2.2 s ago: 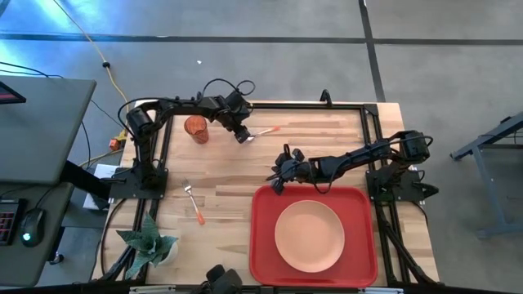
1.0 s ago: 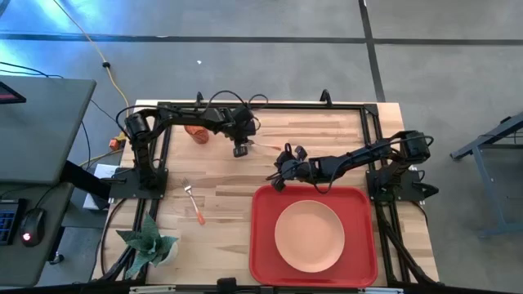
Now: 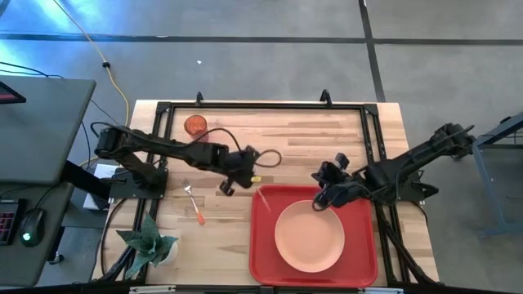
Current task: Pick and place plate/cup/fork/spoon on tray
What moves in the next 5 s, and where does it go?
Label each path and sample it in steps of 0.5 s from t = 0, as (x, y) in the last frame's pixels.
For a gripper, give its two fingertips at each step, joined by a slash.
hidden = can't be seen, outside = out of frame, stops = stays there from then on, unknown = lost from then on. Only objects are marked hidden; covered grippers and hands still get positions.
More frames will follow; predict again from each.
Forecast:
spoon with orange handle: (261, 196) (260, 221) (266, 226) (269, 225) stops
fork with orange handle: (193, 201) (193, 201) (193, 201) (193, 201) (193, 201) (193, 201) hidden hidden (234, 189) (259, 197) (260, 211)
robot's left gripper: (253, 174)/(253, 174) (262, 202)/(262, 202) (263, 206)/(262, 207) (249, 196)/(246, 200) (211, 189)/(214, 192) (190, 198)/(194, 200) (186, 196)/(193, 197) (193, 196)/(196, 196) (218, 190)/(219, 190) (261, 205)/(261, 205) (266, 215)/(267, 215)

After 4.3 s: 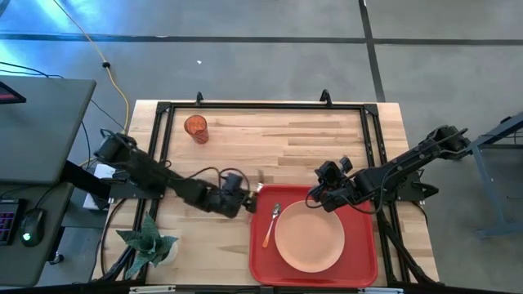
fork with orange handle: (258, 191) (259, 205) (260, 219) (263, 224) stops
translucent red cup: (196, 129) (196, 129) (196, 129) (196, 129) (196, 129) (196, 129) (196, 129) (205, 129) (235, 121) (273, 131) (285, 131)
robot's left gripper: (257, 194)/(258, 194) (265, 215)/(266, 215) (264, 213)/(267, 215) (249, 198)/(253, 202) (202, 135)/(208, 139) (186, 111)/(193, 114) (185, 119)/(194, 124) (195, 120)/(196, 121) (226, 111)/(226, 111) (260, 123)/(260, 123) (272, 128)/(272, 129)
robot's right gripper: (315, 171)/(315, 171) (317, 170)/(317, 170) (317, 170)/(317, 170) (315, 170)/(315, 170) (297, 169)/(297, 168) (297, 170)/(297, 170) (299, 171)/(299, 171) (299, 167)/(299, 167) (297, 160)/(297, 160) (290, 144)/(294, 138) (281, 148)/(286, 137)

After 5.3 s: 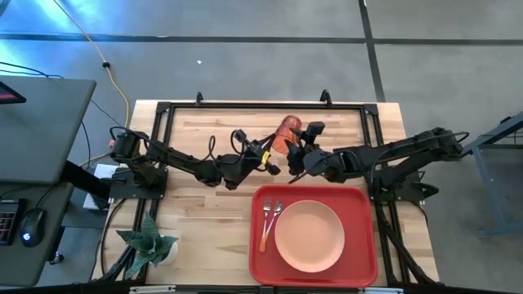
translucent red cup: (286, 135) (283, 141) (296, 152) (344, 189) (357, 207) (357, 213) stops
robot's left gripper: (275, 135)/(275, 135) (279, 143)/(279, 143) (279, 147)/(279, 147) (269, 163)/(269, 163) (254, 161)/(254, 161) (250, 159)/(251, 162) (239, 164)/(239, 170) (224, 162)/(225, 167) (216, 164)/(216, 166) (214, 164)/(214, 164) (211, 167)/(211, 167)
robot's right gripper: (286, 138)/(291, 128) (288, 136)/(290, 131) (301, 141)/(302, 140) (354, 177)/(354, 177) (359, 201)/(359, 201) (359, 205)/(363, 199) (327, 174)/(332, 164) (305, 180)/(304, 169) (320, 173)/(320, 163) (326, 163)/(327, 154) (330, 163)/(331, 155)

